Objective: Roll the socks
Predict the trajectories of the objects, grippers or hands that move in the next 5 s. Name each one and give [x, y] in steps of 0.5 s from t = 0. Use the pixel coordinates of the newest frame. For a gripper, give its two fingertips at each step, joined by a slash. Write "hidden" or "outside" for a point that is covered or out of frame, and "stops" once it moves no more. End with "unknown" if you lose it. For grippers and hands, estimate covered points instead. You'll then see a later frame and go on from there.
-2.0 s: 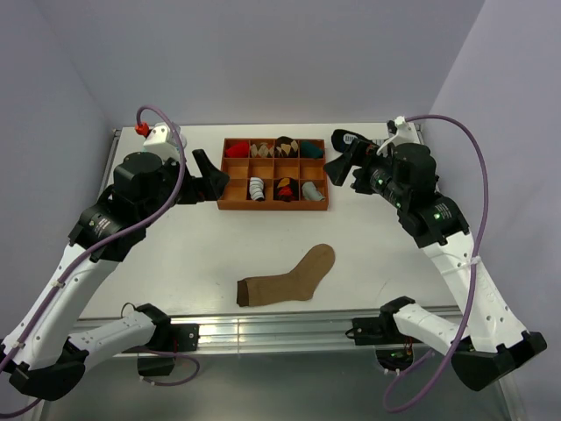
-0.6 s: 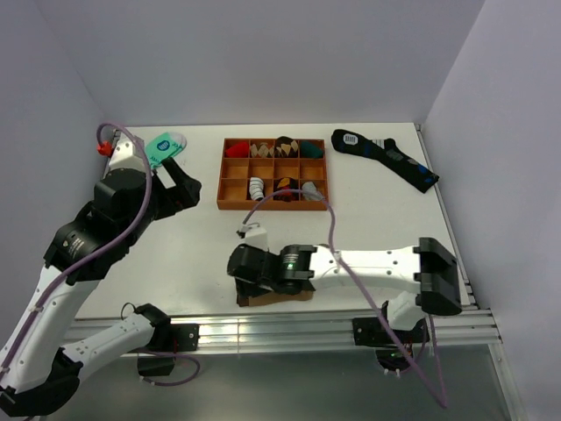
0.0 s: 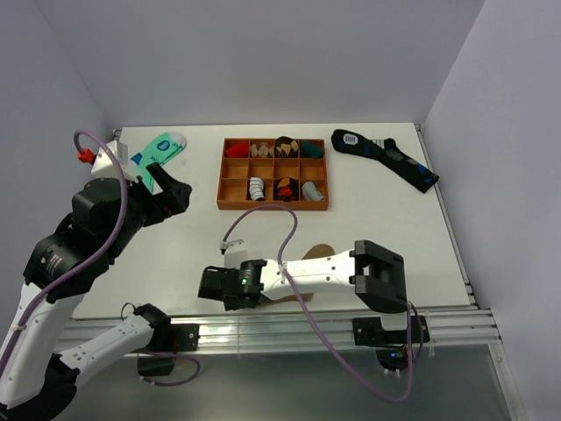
brown sock: [290, 280] [290, 280] [290, 280] [290, 280] [290, 280] [266, 282] [265, 274] [267, 267] [273, 265] [279, 264] [283, 263]
robot's left gripper: [156, 197]/[188, 185] [156, 197]/[188, 186] [156, 199]/[188, 188] [156, 199]/[188, 188] [156, 200]/[188, 189] [154, 200]/[187, 188] [155, 197]/[187, 186] [175, 205]/[205, 194] [193, 214]/[220, 203] [205, 226]/[229, 217] [215, 239]/[235, 231]
robot's right gripper: [232, 299]/[243, 297] [234, 290]/[244, 288] [234, 295]/[243, 293] [235, 297]/[244, 295] [241, 296]/[241, 295] [217, 289]/[217, 289] [223, 258]/[223, 258] [258, 256]/[258, 256] [280, 250]/[280, 250] [297, 254]/[297, 254] [305, 259]/[305, 259]

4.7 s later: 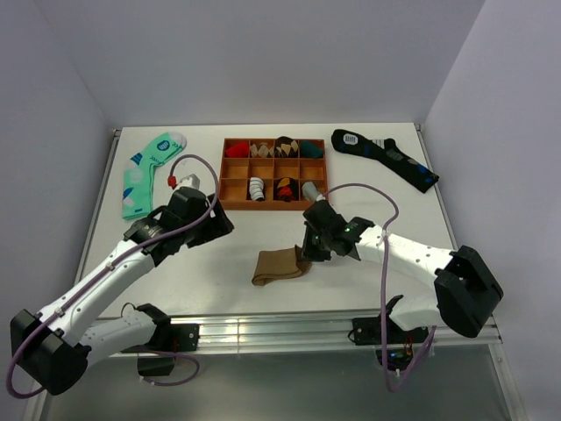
brown sock: [281, 264] [284, 263] [287, 262] [289, 262] [290, 262] [293, 260] [295, 259] [295, 260] [295, 260] [296, 260] [289, 252]
robot's left gripper: [209, 234]/[231, 225] [220, 243]/[238, 236] [239, 254]/[253, 250] [253, 260]/[267, 258] [257, 265]/[270, 263] [259, 262]/[270, 260] [258, 261]/[269, 260] [257, 262]/[270, 261] [257, 262]/[270, 261] [255, 257]/[276, 256] [251, 247]/[272, 244]
robot's right gripper: [300, 257]/[300, 257] [307, 257]/[307, 257] [311, 255]/[311, 255] [313, 257]/[313, 257] [315, 257]/[315, 257] [320, 255]/[320, 255] [324, 248]/[330, 250] [310, 250]/[313, 251] [316, 255]/[319, 256] [319, 256]/[320, 256] [310, 245]/[311, 245]

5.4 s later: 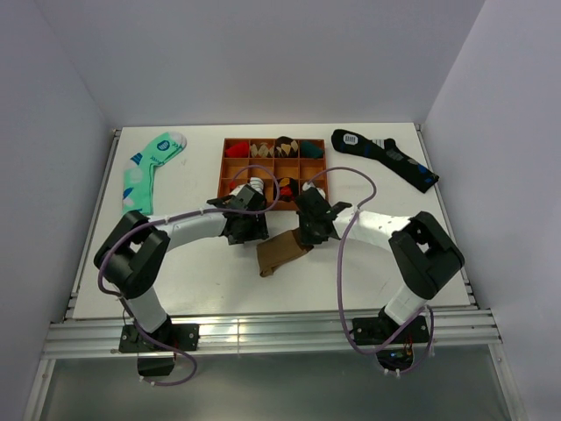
brown sock: [283, 250] [277, 253] [279, 259] [278, 261] stops
robot's left gripper: [244, 240]/[264, 236] [244, 250]/[258, 248] [245, 269]/[257, 267] [251, 276]/[264, 275] [246, 261]/[261, 258] [278, 267]/[282, 266] [279, 286]/[279, 286] stops
robot's right gripper: [303, 243]/[304, 242] [296, 240]/[296, 240] [289, 238]/[289, 238] [279, 239]/[279, 239] [279, 239]/[280, 239] [277, 240]/[277, 240] [274, 241]/[275, 241] [274, 237]/[275, 237] [278, 257]/[278, 257] [273, 266]/[273, 266] [264, 253]/[264, 253]

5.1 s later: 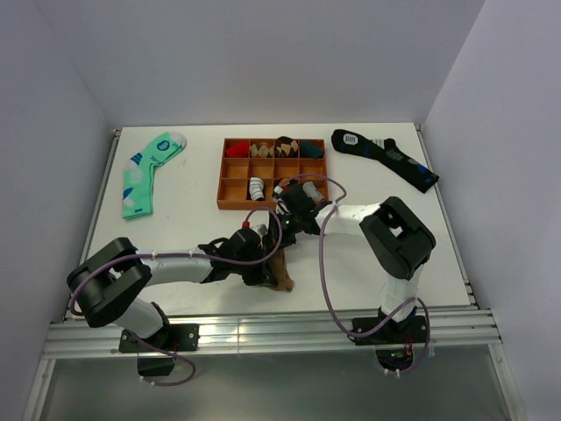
robot's left gripper: [276, 283]/[276, 283] [272, 285]/[272, 285] [276, 256]/[276, 256] [256, 241]/[256, 241] [261, 242]/[261, 242] [265, 236]/[265, 236] [273, 240]/[273, 240] [276, 245]/[276, 245] [275, 246]/[275, 246] [278, 246]/[278, 246] [279, 245]/[279, 245]
robot's right gripper: [263, 249]/[263, 249] [264, 244]/[264, 244] [266, 241]/[266, 241] [276, 238]/[277, 238] [278, 265]/[280, 265] [280, 267]/[283, 266] [270, 274]/[274, 270] [274, 268]/[277, 266] [272, 278]/[274, 277] [254, 283]/[256, 281] [247, 280]/[256, 273]

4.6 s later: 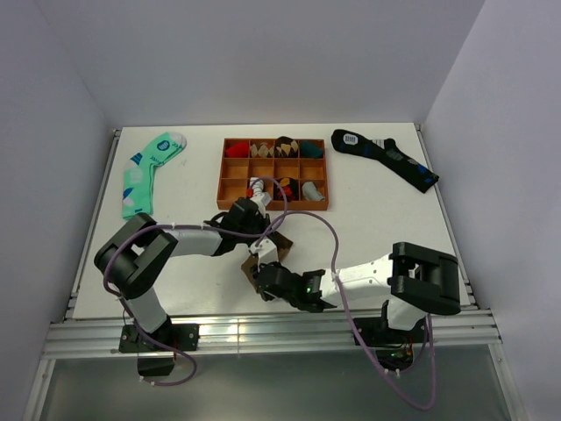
robot's left gripper: [279, 245]/[279, 245] [279, 245]/[279, 245] [280, 245]/[280, 245] [281, 244]/[281, 244] [280, 244]/[280, 244] [280, 244]/[280, 244] [280, 244]/[280, 244] [280, 244]/[280, 244] [279, 242]/[281, 242] [259, 223]/[266, 223] [240, 240]/[249, 239]
robot's right gripper: [255, 282]/[259, 279] [247, 280]/[256, 272] [246, 283]/[254, 274] [252, 285]/[260, 277] [253, 280]/[262, 271] [255, 281]/[264, 272] [252, 280]/[262, 271] [260, 276]/[263, 274] [268, 279]/[270, 278] [268, 282]/[270, 282] [273, 278]/[274, 278]

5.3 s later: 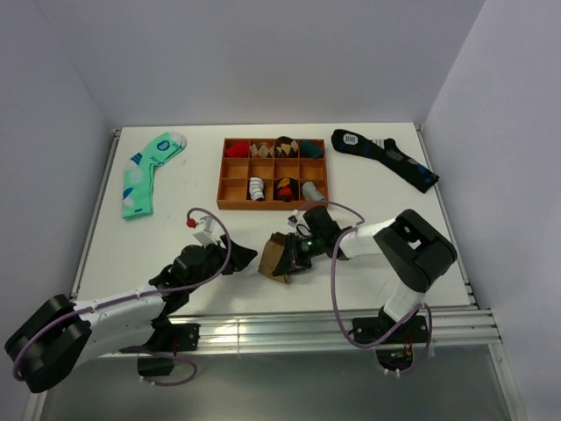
brown sock: [278, 258] [277, 256] [279, 255] [279, 252] [280, 252] [281, 252] [282, 253] [284, 253] [283, 248] stops
robot's left gripper: [246, 253]/[256, 251] [250, 268]/[261, 265] [250, 267]/[261, 264] [256, 268]/[265, 264] [257, 268]/[266, 262] [256, 270]/[266, 262] [252, 265]/[261, 257] [252, 254]/[263, 249] [252, 255]/[265, 254] [262, 254]/[273, 257] [264, 253]/[275, 258]
robot's right gripper: [274, 274]/[275, 274] [272, 268]/[273, 269] [274, 268]/[274, 269] [274, 265]/[275, 266] [274, 264]/[274, 265] [275, 264]/[275, 264] [275, 264]/[276, 265] [276, 265]/[277, 266] [281, 263]/[282, 263] [285, 265]/[286, 265] [289, 265]/[290, 265]

